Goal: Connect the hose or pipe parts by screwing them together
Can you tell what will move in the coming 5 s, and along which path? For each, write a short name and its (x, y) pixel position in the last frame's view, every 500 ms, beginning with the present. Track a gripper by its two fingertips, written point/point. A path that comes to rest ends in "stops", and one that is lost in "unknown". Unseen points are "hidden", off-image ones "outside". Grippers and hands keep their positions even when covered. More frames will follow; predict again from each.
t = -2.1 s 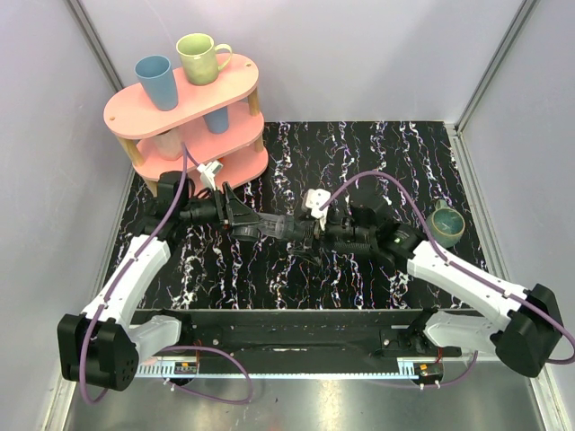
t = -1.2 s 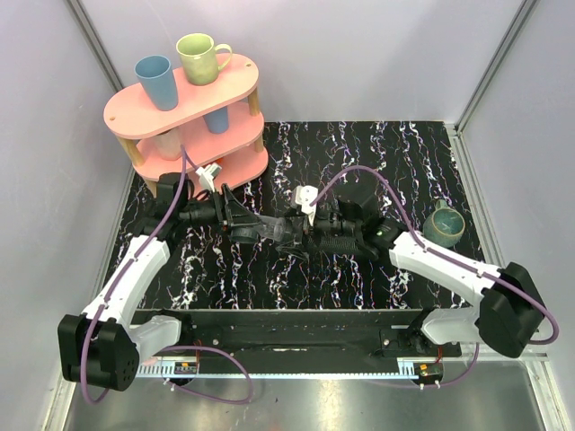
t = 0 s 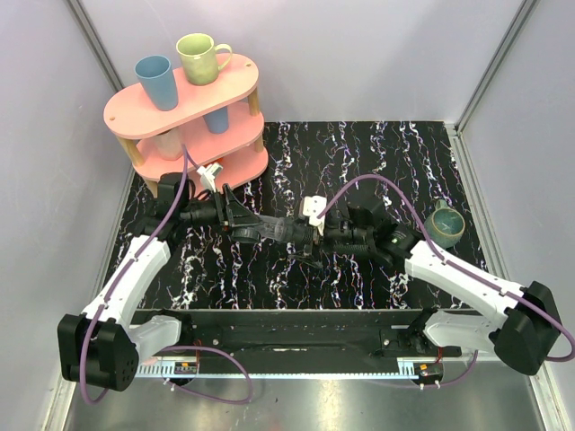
robot's right gripper: (291, 256)/(295, 222) (280, 252)/(283, 218) (275, 257)/(277, 227) (285, 250)/(293, 217) (287, 251)/(293, 216) (277, 250)/(282, 218) (279, 250)/(286, 218) (290, 247)/(298, 212) (281, 251)/(285, 217) (274, 247)/(279, 214) (274, 254)/(277, 223)

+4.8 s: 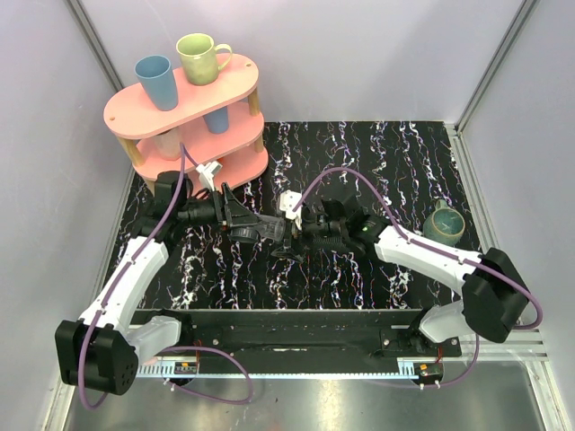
robot's right gripper: (274, 254)/(277, 223) (278, 248)/(284, 215) (283, 246)/(289, 209) (278, 247)/(283, 212) (274, 250)/(278, 218) (286, 247)/(293, 212) (285, 253)/(290, 217) (277, 248)/(281, 213) (274, 252)/(278, 219) (279, 251)/(285, 217) (291, 251)/(297, 214)

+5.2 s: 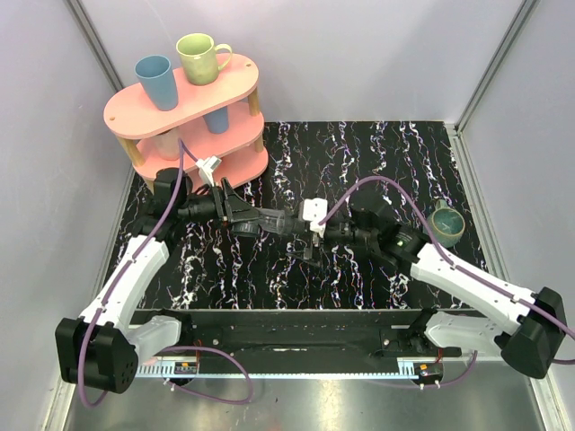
clear plastic elbow fitting: (257, 222) (256, 220) (256, 220) (260, 227) (261, 233) (260, 231) (259, 227) (258, 230) stops
black corrugated hose: (345, 234) (344, 231) (344, 230) (346, 244) (351, 254) (348, 247) (343, 238) (343, 241) (345, 242) (347, 242) (343, 247)
robot's left gripper: (257, 218)/(262, 213) (255, 216)/(261, 212) (255, 216)/(261, 212) (262, 224)/(267, 220) (262, 229)/(265, 229) (259, 219)/(264, 222) (256, 218)/(263, 218) (255, 229)/(263, 225) (256, 228)/(263, 221) stops
robot's right gripper: (288, 253)/(292, 216) (280, 250)/(284, 214) (279, 248)/(283, 213) (282, 255)/(284, 222) (280, 256)/(282, 234) (281, 244)/(293, 224) (284, 231)/(300, 210) (294, 248)/(303, 216) (289, 253)/(294, 219) (279, 247)/(283, 217) (275, 243)/(278, 220)

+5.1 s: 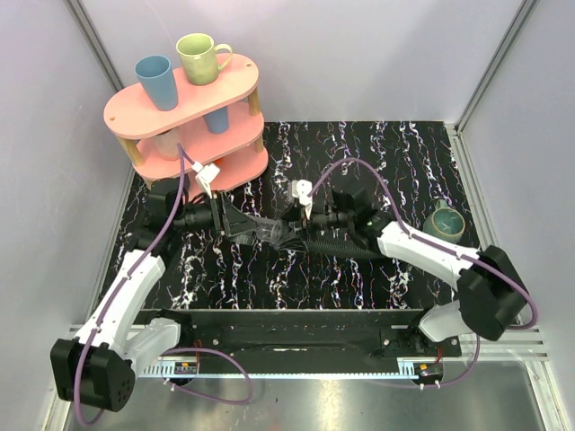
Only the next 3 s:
clear plastic elbow fitting: (254, 231) (253, 231) (249, 235) (241, 242) (237, 252) (234, 246) (235, 247)
black corrugated hose: (342, 248) (338, 241) (332, 232) (323, 224) (319, 224) (311, 223) (312, 224)
robot's left gripper: (254, 222)/(260, 224) (253, 224)/(259, 231) (238, 227)/(248, 223) (237, 236)/(245, 228) (210, 248)/(232, 231) (209, 194)/(234, 188) (218, 175)/(241, 181)
robot's right gripper: (274, 244)/(275, 223) (274, 246)/(273, 226) (281, 216)/(296, 195) (296, 208)/(321, 193) (306, 213)/(333, 205) (329, 198)/(360, 196) (353, 176)/(383, 174)

